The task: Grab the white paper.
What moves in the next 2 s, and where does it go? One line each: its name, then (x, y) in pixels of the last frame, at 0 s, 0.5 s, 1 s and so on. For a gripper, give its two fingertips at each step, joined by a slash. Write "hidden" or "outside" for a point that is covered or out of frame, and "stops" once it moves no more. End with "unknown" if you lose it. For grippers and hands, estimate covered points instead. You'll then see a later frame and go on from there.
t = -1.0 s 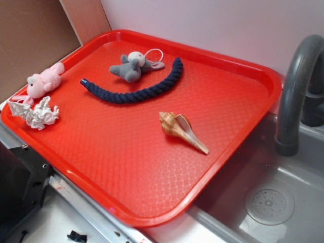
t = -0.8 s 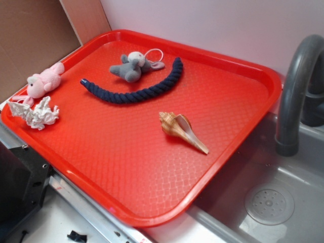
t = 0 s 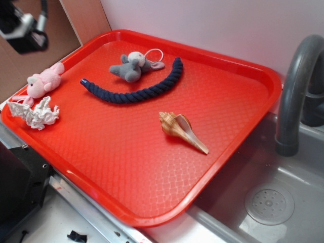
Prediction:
crumpled white paper: (36, 114) (36, 114) (36, 114) (40, 115) (53, 112)
robot's right gripper: outside/(35, 43) (18, 89)/(59, 75) (13, 96)/(53, 87) (26, 113)/(63, 104) (42, 116)/(73, 108)

